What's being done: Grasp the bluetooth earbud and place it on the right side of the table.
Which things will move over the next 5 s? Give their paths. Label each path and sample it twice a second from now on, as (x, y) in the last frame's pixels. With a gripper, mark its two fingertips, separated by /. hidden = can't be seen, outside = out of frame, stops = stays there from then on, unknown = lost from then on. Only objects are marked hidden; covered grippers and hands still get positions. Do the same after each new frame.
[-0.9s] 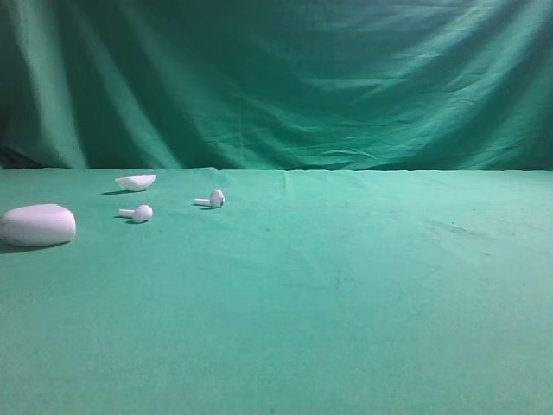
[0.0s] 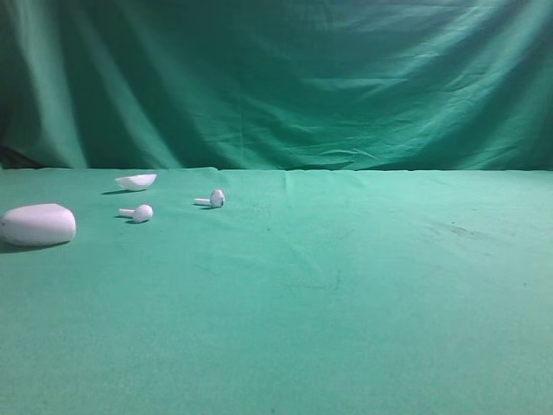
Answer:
white bluetooth earbud: (212, 199) (212, 199) (212, 199) (212, 199) (212, 199) (212, 199) (213, 199) (215, 199) (233, 114) hidden hidden
black robot gripper: outside outside outside outside (327, 86)/(341, 87) (250, 154)/(277, 151) (199, 201)/(231, 195) (207, 203)/(226, 200) (224, 117)/(240, 116) outside (548, 191)/(551, 191)

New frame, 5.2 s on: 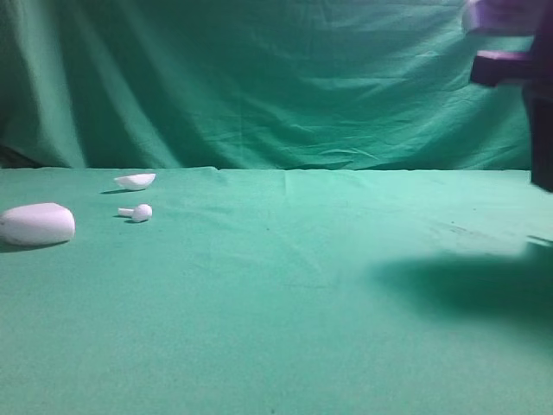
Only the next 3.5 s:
black robot gripper: (548, 191)/(551, 191) (523, 206)/(551, 200) (498, 220)/(551, 209) outside outside outside outside outside

